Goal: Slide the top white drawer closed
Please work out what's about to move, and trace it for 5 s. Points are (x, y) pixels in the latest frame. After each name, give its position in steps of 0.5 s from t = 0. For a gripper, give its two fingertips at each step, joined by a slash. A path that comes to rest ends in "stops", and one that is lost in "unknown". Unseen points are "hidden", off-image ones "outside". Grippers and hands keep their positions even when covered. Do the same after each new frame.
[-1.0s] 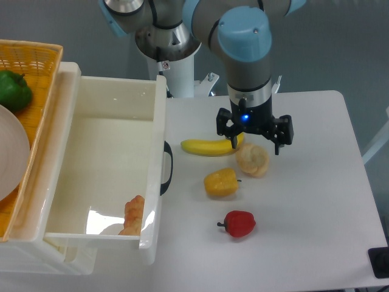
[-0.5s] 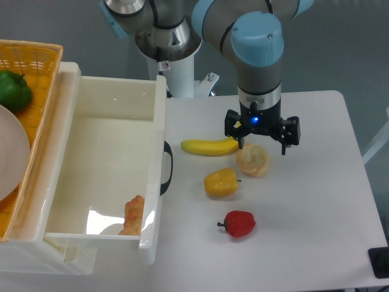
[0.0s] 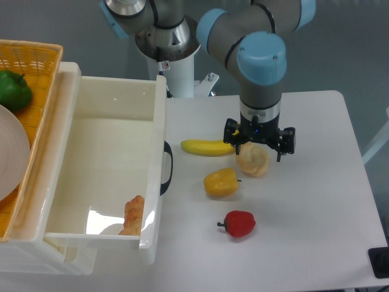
white drawer with black handle: (108, 165) (108, 165) (108, 165) (108, 165) (108, 165) (108, 165) (106, 166) (105, 167) (100, 168) (94, 168) (86, 167)
long golden-brown bread: (132, 218) (132, 218) (132, 218) (132, 218) (132, 218) (132, 218) (129, 218) (126, 219) (120, 221) (113, 221) (104, 220)
gripper: (275, 157)/(238, 151) (270, 158)/(234, 153) (258, 165)/(223, 164) (240, 175)/(206, 174) (230, 179)/(196, 177) (221, 183)/(187, 180) (216, 185)/(181, 181) (213, 184)/(178, 180) (209, 185)/(175, 182) (204, 187)/(169, 183) (194, 189)/(159, 185)

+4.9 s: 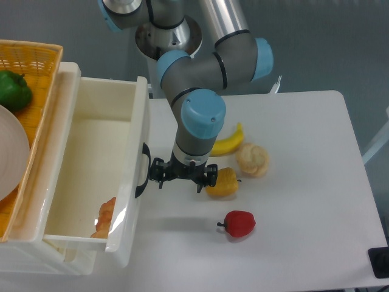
white drawer with black handle: (88, 167) (79, 166) (68, 165) (58, 165) (52, 164) (48, 164) (45, 164) (42, 164) stops
long golden-brown bread: (106, 220) (95, 220) (82, 220) (69, 220) (62, 219) (56, 219) hidden hidden hidden hidden hidden
gripper: (197, 188)/(162, 185) (186, 190)/(151, 187) (176, 191)/(140, 187) (164, 192)/(127, 189) (159, 192)/(122, 188) (153, 192)/(116, 188) (150, 192)/(113, 188) (148, 193)/(111, 189) (146, 193)/(109, 189) (146, 193)/(109, 190) (176, 196)/(139, 194)

